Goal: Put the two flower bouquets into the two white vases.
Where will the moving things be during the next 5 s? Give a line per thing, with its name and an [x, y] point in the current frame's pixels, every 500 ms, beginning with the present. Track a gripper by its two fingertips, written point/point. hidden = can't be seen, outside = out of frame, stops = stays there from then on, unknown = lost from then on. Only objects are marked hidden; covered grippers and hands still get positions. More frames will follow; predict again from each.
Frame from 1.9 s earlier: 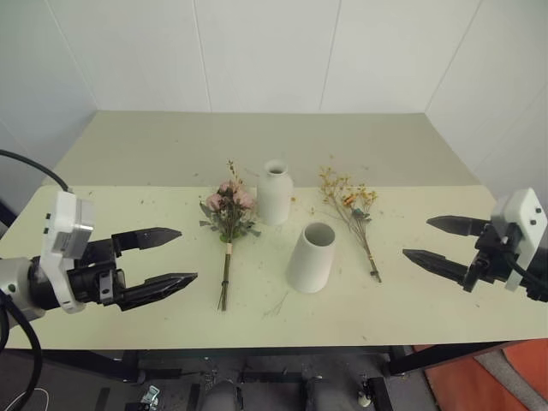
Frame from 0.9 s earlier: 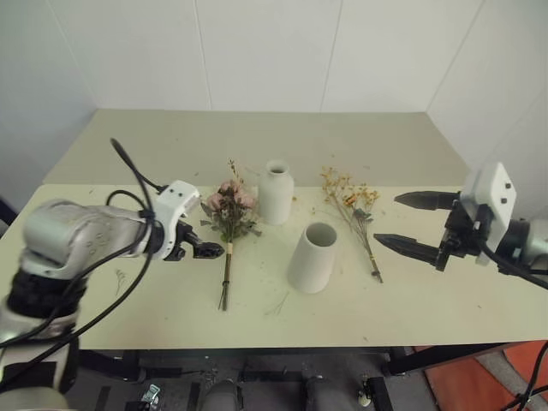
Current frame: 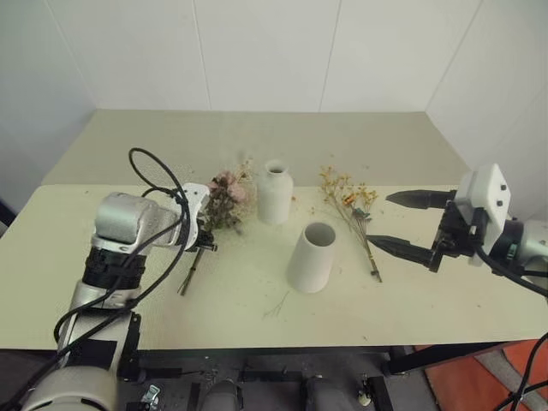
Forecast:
pink rose bouquet: [218, 214] [231, 139] [265, 59] [287, 50] [300, 63] [299, 81] [295, 102] [292, 110] stops
yellow flower bouquet: [353, 214] [354, 214] [356, 215] [356, 215] [355, 215] [353, 214] [351, 214] [349, 213] [332, 216] [359, 137] [396, 81]
left gripper: [213, 243]/[218, 248] [235, 175]/[239, 178] [271, 96]/[276, 98] [289, 90]/[294, 92] [296, 107]/[302, 110] [259, 140]/[268, 158] [210, 178]/[222, 213] [190, 198]/[203, 244] [193, 202]/[205, 250] [204, 194]/[217, 240] [207, 193]/[218, 237]
right gripper: [385, 198]/[365, 236] [381, 198]/[359, 236] [377, 197]/[354, 235] [382, 199]/[357, 233] [391, 200]/[363, 226] [386, 207]/[360, 228] [377, 214]/[355, 232] [365, 228]/[349, 242] [357, 241]/[354, 246] [361, 194]/[360, 198] [371, 151]/[368, 154]

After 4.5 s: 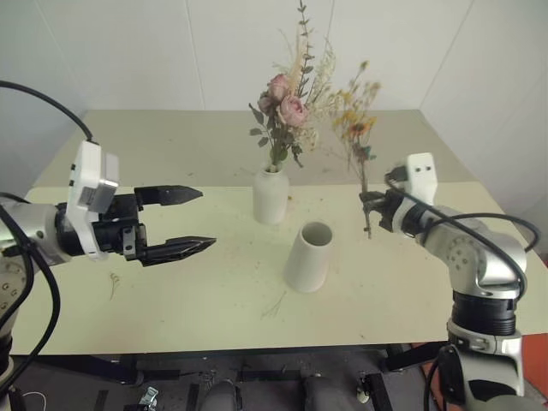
yellow flower bouquet: [359, 137] [396, 81] [422, 62] [447, 43] [478, 32] [491, 30] [396, 67] [349, 81] [336, 103] [307, 204] [307, 203]
left gripper: [204, 194]/[217, 240] [207, 193]/[218, 237] [210, 193]/[220, 238] [211, 193]/[221, 238] [213, 191]/[222, 236] [214, 192]/[223, 237] [216, 193]/[225, 239] [216, 193]/[225, 240] [214, 193]/[223, 240] [214, 194]/[223, 240] [206, 196]/[217, 241]
right gripper: [361, 194]/[360, 198] [371, 151]/[368, 154] [392, 121]/[389, 125] [412, 93]/[408, 98] [447, 66]/[443, 70] [459, 59]/[455, 64] [365, 134]/[361, 139] [324, 169]/[320, 173] [318, 189]/[314, 193] [334, 215]/[313, 241] [389, 221]/[374, 251]

